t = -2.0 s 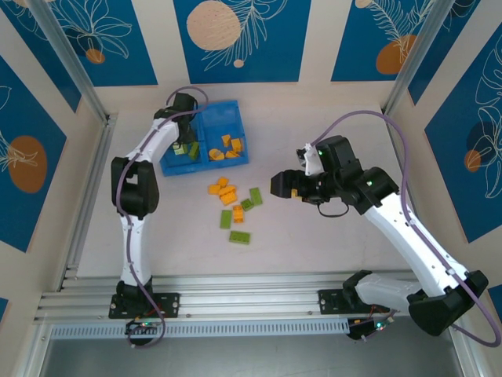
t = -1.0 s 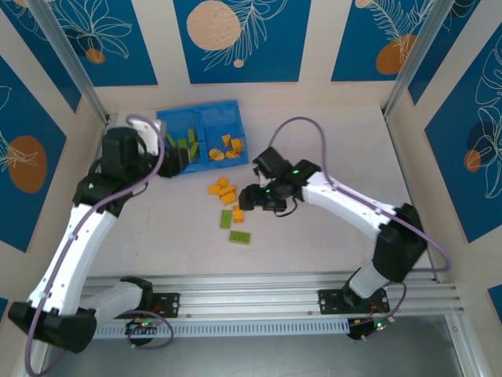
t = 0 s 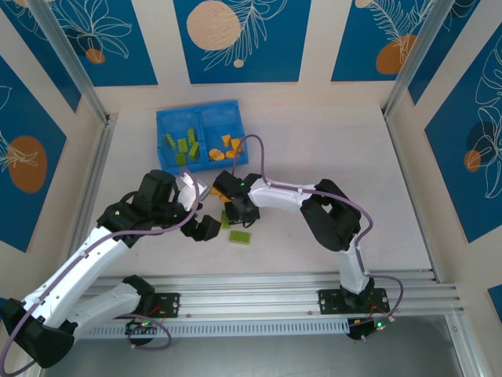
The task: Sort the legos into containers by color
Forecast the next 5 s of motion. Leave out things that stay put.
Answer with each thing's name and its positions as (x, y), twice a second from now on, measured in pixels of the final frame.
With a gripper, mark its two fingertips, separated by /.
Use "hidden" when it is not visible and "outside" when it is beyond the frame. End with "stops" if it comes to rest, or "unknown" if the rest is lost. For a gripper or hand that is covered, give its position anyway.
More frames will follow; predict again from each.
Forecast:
orange lego brick: hidden (231, 179) (222, 151) hidden (213, 140) stops
robot's left gripper: (202, 207)/(221, 224) (193, 204)/(213, 223) (170, 201)/(198, 209) (169, 203)/(197, 209) (179, 209)/(206, 210) (205, 218)/(231, 219) (216, 220)/(231, 220) (215, 212)/(223, 212) (172, 138)/(180, 137) (170, 129)/(181, 127) (172, 125)/(187, 120)
robot's right gripper: (236, 220)/(244, 219) (230, 190)/(239, 189) (217, 141)/(225, 140) (210, 139)/(222, 137) (218, 129)/(231, 127) (261, 183)/(283, 181) (270, 201)/(293, 202) (264, 202)/(285, 204) (266, 196)/(288, 200) (272, 195)/(293, 200) (277, 195)/(299, 200)

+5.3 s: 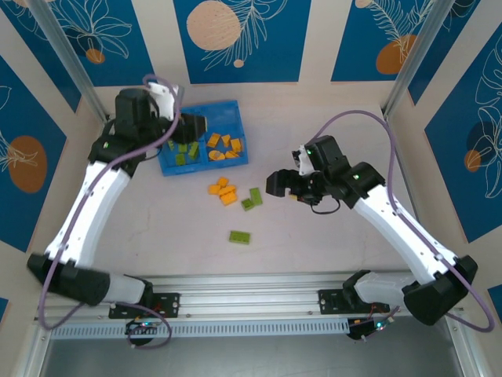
narrow orange lego brick: (227, 190) (227, 190) (227, 190) hidden hidden hidden hidden (228, 131) stops
robot's left gripper: (186, 117)/(204, 120) (196, 197)/(210, 221) (190, 207)/(206, 234) (188, 204)/(205, 230) (186, 202)/(205, 227) (172, 194)/(197, 215) (169, 191)/(195, 210) (169, 192)/(196, 210) (175, 193)/(202, 204) (207, 220)/(233, 221) (227, 235)/(254, 243)
robot's right gripper: (268, 189)/(290, 194) (228, 185)/(250, 184) (216, 195)/(240, 186) (215, 197)/(233, 189) (223, 197)/(238, 191) (219, 152)/(235, 147) (217, 130)/(230, 123) (206, 116)/(226, 105) (213, 107)/(238, 93) (281, 179)/(309, 177) (292, 182)/(319, 186)

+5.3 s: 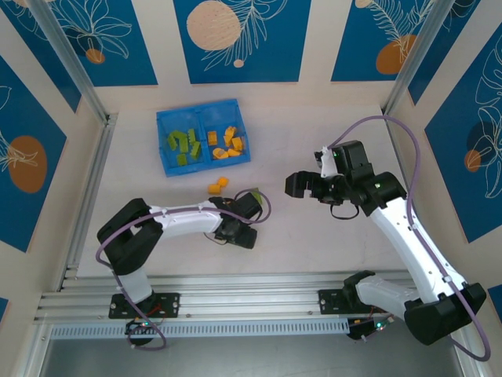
robot's left gripper: (229, 237)/(248, 242) (225, 222)/(241, 225) (175, 132)/(191, 128) (176, 140)/(194, 132) (171, 124)/(191, 115) (185, 183)/(204, 205) (190, 217)/(200, 248) (196, 226)/(202, 259) (195, 214)/(206, 245) (191, 204)/(208, 230) (191, 203)/(209, 228)
robot's right gripper: (288, 187)/(313, 192) (284, 190)/(308, 195) (284, 188)/(307, 193) (287, 189)/(310, 195) (271, 192)/(294, 197) (227, 194)/(250, 188) (220, 208)/(241, 196) (227, 210)/(240, 203) (219, 168)/(232, 163) (211, 127)/(224, 122) (211, 106)/(227, 101)

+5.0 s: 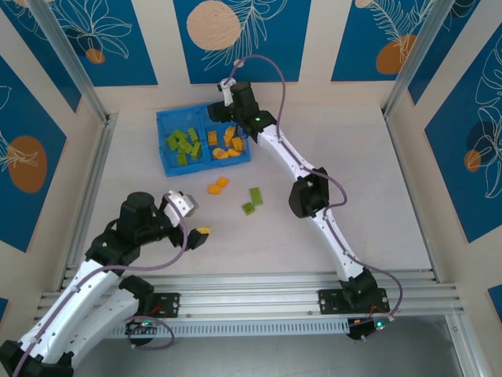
narrow orange lego brick: (230, 132) (226, 133) (221, 135) stops
small green lego brick: (249, 208) hidden hidden hidden hidden hidden (173, 146) stops
robot's left gripper: (191, 203)/(209, 228) (189, 198)/(212, 215) (224, 192)/(247, 204) (242, 200)/(258, 212) (246, 209)/(252, 214) (219, 159)/(227, 162) (168, 130)/(176, 130) (164, 138)/(178, 138) (178, 131)/(194, 133) (178, 194)/(193, 217) (181, 217)/(189, 251)
robot's right gripper: (211, 107)/(227, 101) (213, 97)/(233, 91) (263, 161)/(287, 154) (286, 207)/(310, 209) (287, 206)/(312, 209) (286, 200)/(311, 204) (286, 198)/(311, 204) (286, 197)/(310, 204) (268, 193)/(293, 199) (216, 181)/(240, 186) (203, 188)/(223, 188)

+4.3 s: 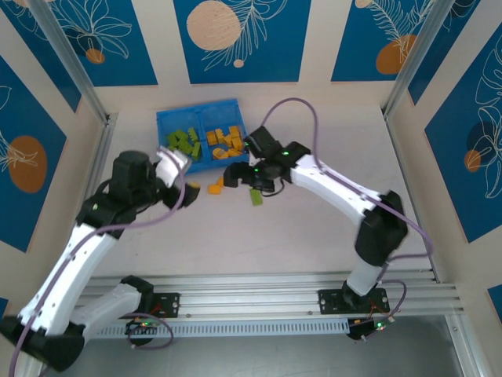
small orange lego brick: (214, 189) (214, 189) hidden hidden hidden (222, 140) (221, 144) stops
robot's left gripper: (180, 171)/(198, 185) (178, 212)/(188, 246) (183, 217)/(190, 251) (187, 217)/(194, 252) (194, 203)/(205, 236) (192, 197)/(207, 227) (193, 195)/(211, 218) (214, 191)/(238, 194) (244, 196)/(265, 194) (246, 201)/(256, 200) (233, 179)/(241, 178)
robot's right gripper: (230, 183)/(254, 186) (202, 182)/(226, 185) (207, 190)/(224, 190) (215, 194)/(226, 193) (212, 142)/(224, 142) (216, 134)/(229, 132) (208, 122)/(227, 119) (258, 156)/(282, 155) (289, 192)/(316, 198) (294, 195)/(319, 202) (290, 191)/(313, 200)

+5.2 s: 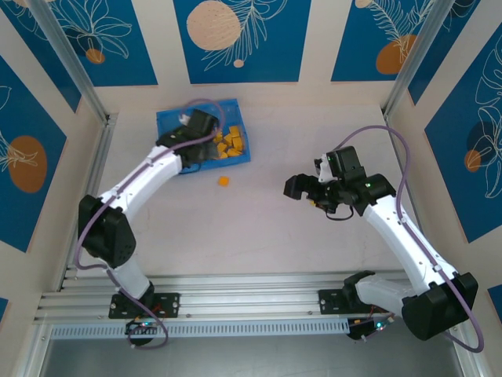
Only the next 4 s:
small orange lego brick: (224, 181) (224, 181) (224, 181) (224, 181) hidden hidden hidden hidden (227, 138)
robot's left gripper: (200, 152)/(208, 150) (175, 141)/(186, 139) (171, 134)/(185, 131) (159, 162)/(177, 170) (181, 198)/(195, 218) (183, 198)/(198, 222) (190, 198)/(204, 226) (172, 193)/(197, 205) (162, 197)/(189, 198)
robot's right gripper: (287, 192)/(310, 201) (284, 195)/(308, 204) (271, 192)/(296, 200) (226, 179)/(249, 181) (211, 180)/(230, 179) (220, 183)/(229, 182) (227, 172)/(235, 171) (217, 125)/(225, 125) (208, 108)/(227, 106)

